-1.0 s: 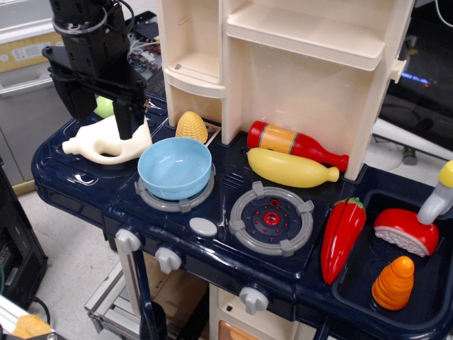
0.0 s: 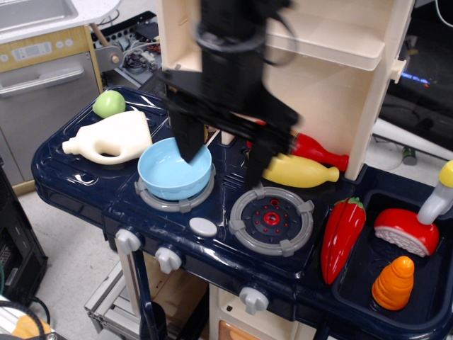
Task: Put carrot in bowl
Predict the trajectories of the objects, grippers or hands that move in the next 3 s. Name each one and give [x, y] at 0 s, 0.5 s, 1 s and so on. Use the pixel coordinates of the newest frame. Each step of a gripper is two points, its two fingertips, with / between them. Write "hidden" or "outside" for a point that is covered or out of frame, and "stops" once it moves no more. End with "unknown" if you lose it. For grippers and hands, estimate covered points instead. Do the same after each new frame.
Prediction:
orange toy carrot: [394, 285] [394, 285] [394, 285] [394, 285] [394, 285] [394, 277] [367, 241]
black robot gripper: [189, 161]/[251, 187] [301, 196]/[380, 223] [376, 240]/[452, 269] [382, 264]/[448, 285] [377, 284]/[439, 302] [381, 280]/[421, 288] [355, 239]/[394, 248]

